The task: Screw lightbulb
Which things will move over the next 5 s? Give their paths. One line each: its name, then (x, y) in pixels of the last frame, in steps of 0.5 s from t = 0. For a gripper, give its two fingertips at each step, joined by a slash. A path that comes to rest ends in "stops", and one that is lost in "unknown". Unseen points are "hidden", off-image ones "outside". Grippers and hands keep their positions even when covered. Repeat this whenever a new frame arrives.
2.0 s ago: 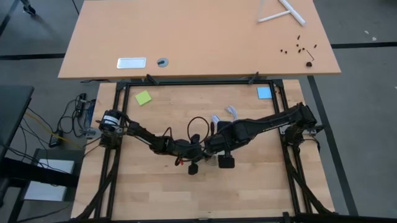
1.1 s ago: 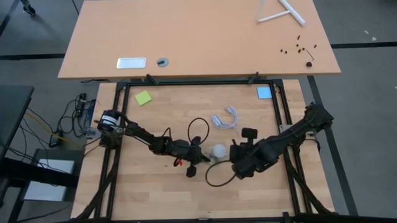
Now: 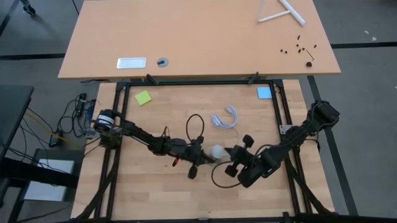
robot's left gripper: (215, 162)/(215, 162) (215, 159)/(215, 159) (215, 158)/(215, 158) (215, 158)/(215, 158) (214, 157)/(214, 157) (209, 157)/(209, 157) (209, 158)/(209, 158) (209, 156)/(209, 156) stops
robot's right gripper: (225, 148)/(225, 148) (223, 147)/(223, 147) (222, 146)/(222, 146) (221, 145)/(221, 145) (221, 145)/(221, 145) (219, 145)/(219, 145) (219, 137)/(219, 137) (218, 139)/(218, 139) (218, 142)/(218, 142) stops

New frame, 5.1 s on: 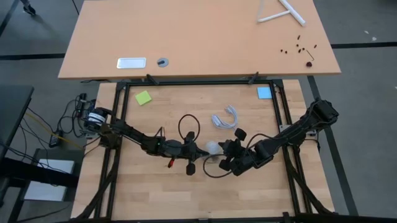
robot's right gripper: (219, 144)/(219, 144) (218, 142)/(218, 142) (216, 141)/(217, 141) (219, 141)/(219, 141) (217, 139)/(218, 139) (213, 131)/(213, 131) (203, 137)/(203, 136) (203, 138)/(203, 138) (205, 140)/(205, 140) (206, 141)/(206, 141) (211, 145)/(211, 144)

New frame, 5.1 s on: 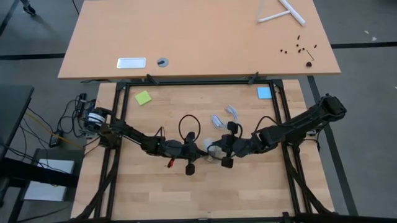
robot's right gripper: (213, 143)/(213, 143) (217, 138)/(217, 138) (213, 133)/(213, 133) (211, 135)/(211, 135) (211, 139)/(211, 139) (212, 142)/(212, 142) (215, 142)/(215, 142) stops

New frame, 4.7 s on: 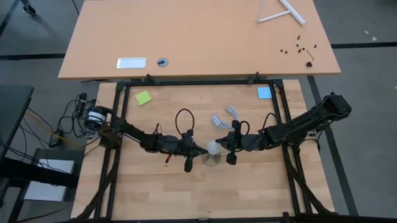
robot's left gripper: (208, 150)/(208, 150) (207, 149)/(207, 149) (207, 151)/(207, 151) (207, 153)/(207, 153) (206, 154)/(206, 154) (211, 158)/(211, 158) (214, 159)/(214, 159) (213, 163)/(213, 163) (213, 163)/(213, 163) (207, 156)/(207, 156) (207, 152)/(207, 152)
robot's right gripper: (216, 142)/(216, 142) (216, 144)/(216, 144) (217, 144)/(217, 144) (217, 144)/(217, 144) (217, 144)/(217, 144) (217, 143)/(217, 143) (217, 143)/(217, 143) (223, 145)/(223, 145) (223, 148)/(223, 148) stops

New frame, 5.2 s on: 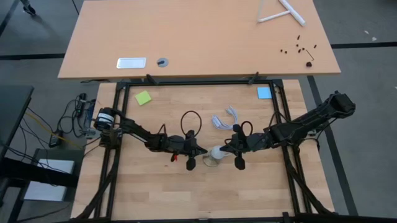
robot's right gripper: (220, 149)/(220, 149) (219, 147)/(219, 147) (219, 147)/(219, 147) (219, 149)/(219, 149) (216, 148)/(216, 148) (220, 152)/(220, 152) (218, 151)/(218, 151) (219, 154)/(219, 154) (218, 155)/(218, 155) (215, 152)/(215, 152) (212, 156)/(212, 156)

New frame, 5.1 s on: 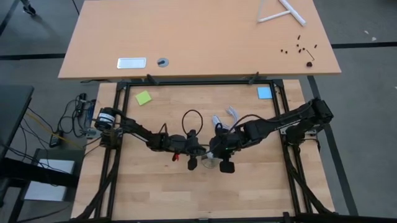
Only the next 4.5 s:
white light bulb: (213, 153) (213, 154) (222, 148) (230, 142) (231, 143) (230, 146) (228, 149) (227, 148) (226, 147) (225, 140)
robot's right gripper: (213, 156)/(213, 156) (213, 157)/(213, 157) (225, 146)/(225, 146) (234, 140)/(234, 140) (242, 132)/(244, 131) (233, 141)/(234, 140) (230, 143)/(227, 132) (235, 149)/(230, 138) (231, 150)/(226, 139) (235, 138)/(231, 127)

